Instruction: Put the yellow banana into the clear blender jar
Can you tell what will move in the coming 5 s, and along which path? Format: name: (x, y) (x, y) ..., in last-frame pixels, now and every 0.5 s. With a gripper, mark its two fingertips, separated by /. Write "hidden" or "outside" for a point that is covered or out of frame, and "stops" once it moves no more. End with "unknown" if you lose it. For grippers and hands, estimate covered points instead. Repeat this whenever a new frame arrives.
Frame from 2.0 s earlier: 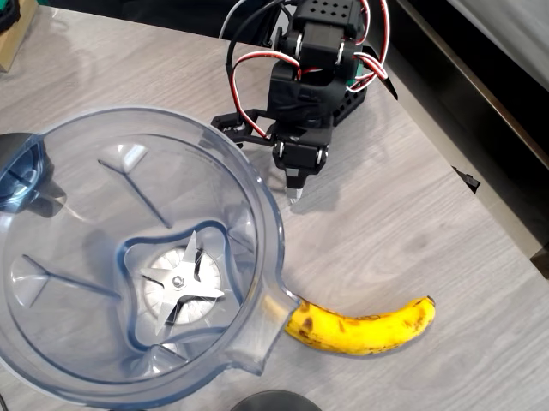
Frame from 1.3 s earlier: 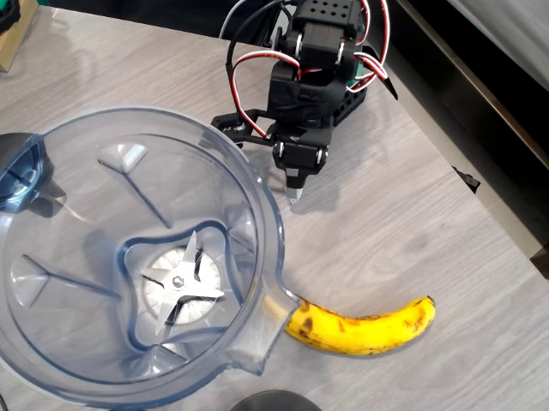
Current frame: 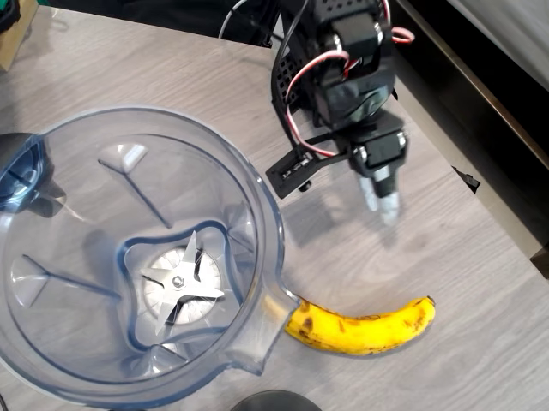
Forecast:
yellow banana with brown spots: (353, 331) (353, 331) (353, 331) (353, 331) (353, 331) (354, 329) (359, 324) (392, 332) (471, 308) (490, 173) (239, 42)
gripper: (372, 212)/(377, 220) (421, 276)/(440, 339) (394, 290)/(396, 361) (377, 298)/(375, 365) (377, 308)/(375, 355) (393, 305)/(394, 332) (398, 307)/(399, 323) (442, 326)/(446, 344) outside outside outside

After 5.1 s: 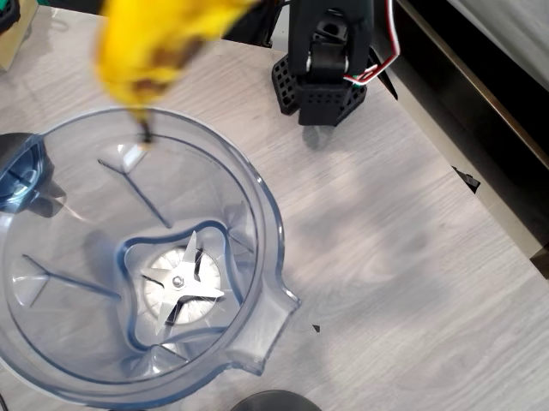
yellow banana with brown spots: (176, 17) (107, 307) (149, 319) (154, 314) (145, 305) (134, 310) stops
gripper: outside (117, 329)/(91, 338) (166, 352)/(146, 367) (172, 325)/(155, 340) (169, 325)/(127, 361) (155, 329)/(97, 366) (345, 124)/(329, 110) (320, 159)/(319, 159) (311, 209)/(311, 209) (309, 200)/(309, 200) (307, 198)/(307, 198)

